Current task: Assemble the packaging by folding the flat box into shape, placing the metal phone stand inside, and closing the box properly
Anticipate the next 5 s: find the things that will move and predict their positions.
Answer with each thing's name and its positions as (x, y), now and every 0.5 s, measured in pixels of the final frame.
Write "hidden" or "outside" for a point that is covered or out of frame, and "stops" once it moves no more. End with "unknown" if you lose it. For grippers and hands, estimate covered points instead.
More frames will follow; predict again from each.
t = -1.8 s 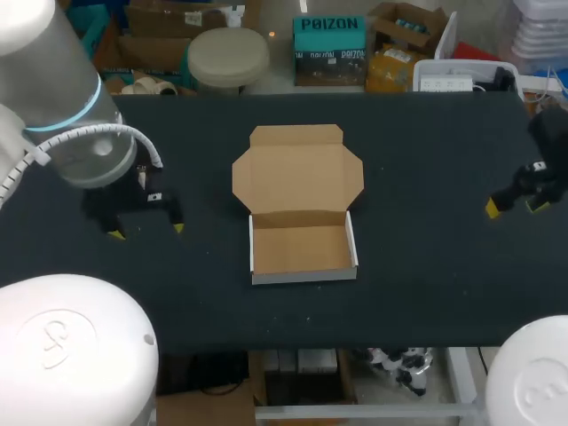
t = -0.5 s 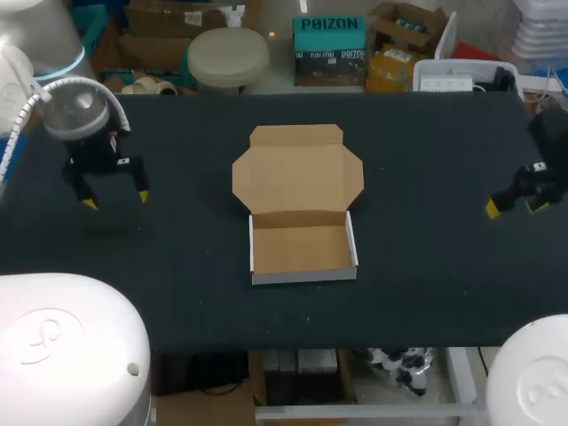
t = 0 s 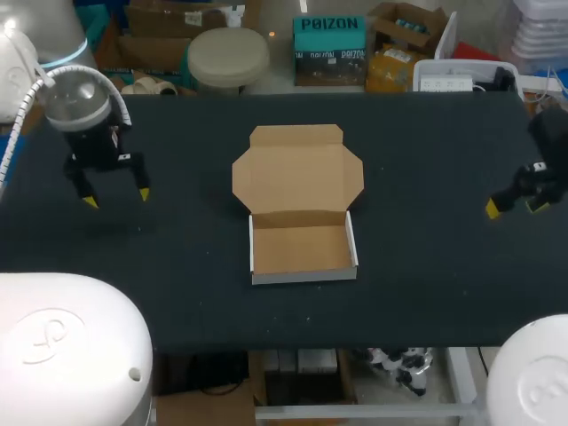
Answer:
robot's left gripper: (117, 195) (116, 188) (105, 183) (96, 171) (92, 165) (90, 160) (91, 156) (91, 153) (90, 149) (86, 148) (85, 146)

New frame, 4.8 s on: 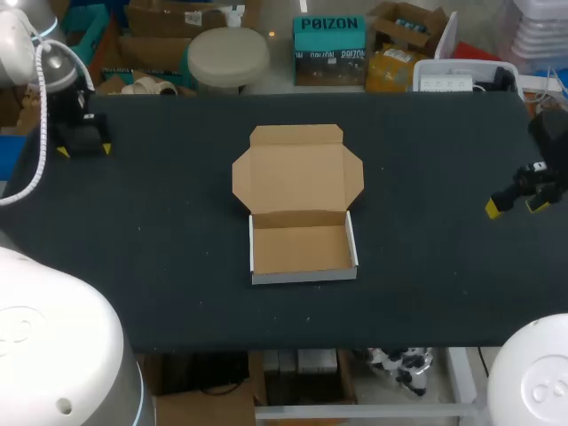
robot's left gripper: (85, 147) (86, 145) (85, 142) (85, 139) (85, 135) (86, 131) stops

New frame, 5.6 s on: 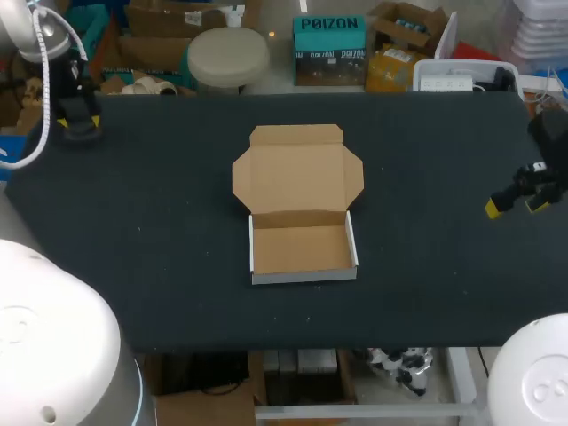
dark metal phone stand: (82, 126) (82, 129) (87, 134) (97, 140) (115, 147) (126, 152) (158, 162) (175, 175) (199, 182) (234, 197) (268, 214)
robot's left gripper: (80, 120) (83, 123) (81, 129) (95, 133) (119, 143) (121, 144) (159, 156) (176, 169) (199, 177) (238, 191) (270, 208)
robot's right gripper: (516, 207) (516, 207) (514, 198) (535, 204) (539, 215) (539, 211) (509, 228) (478, 236) (466, 238) stops

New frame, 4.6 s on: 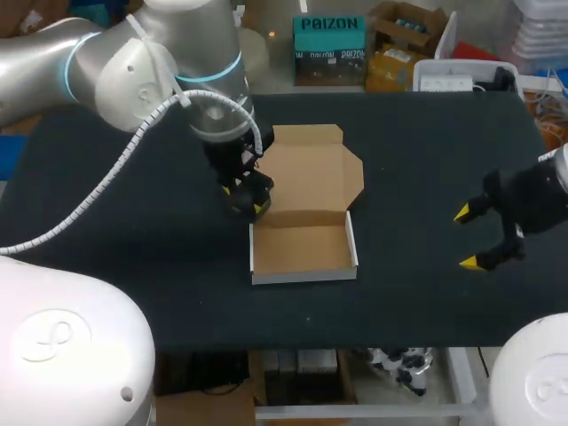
dark metal phone stand: (241, 201) (274, 217) (289, 231) (298, 244) stops
robot's left gripper: (246, 196) (275, 211) (291, 225) (300, 237) (303, 241) (298, 239) (299, 241) (304, 237) (301, 229) (298, 225) (299, 235)

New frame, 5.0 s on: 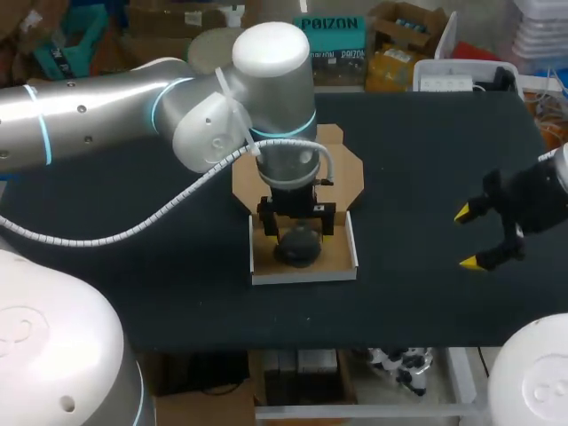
cardboard box: (298, 204) (298, 204) (299, 205) (301, 210) (300, 218) (300, 223) (300, 229) stops
dark metal phone stand: (298, 246) (299, 246) (300, 247) (301, 252) (301, 260) (300, 265) (300, 270) stops
robot's left gripper: (299, 235) (303, 250) (307, 262) (310, 276) (312, 288) (311, 299) (312, 290) (316, 260) (287, 233) (248, 217) (248, 217)

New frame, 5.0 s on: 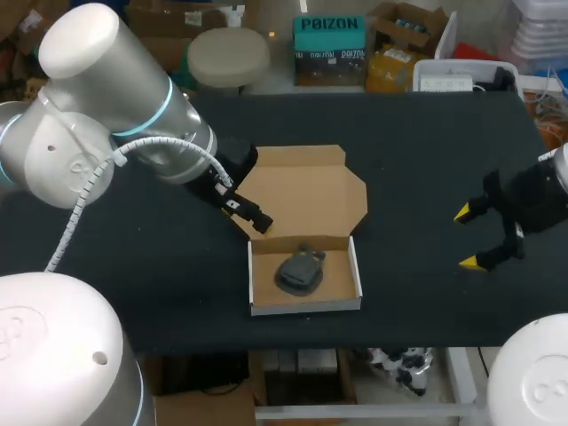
robot's left gripper: (248, 217) (230, 196) (210, 189) (209, 191) (226, 193) (239, 197) (249, 200) (255, 201) stops
robot's right gripper: (466, 238) (466, 238) (463, 234) (456, 211) (444, 195) (439, 185) (428, 181) (425, 177) stops

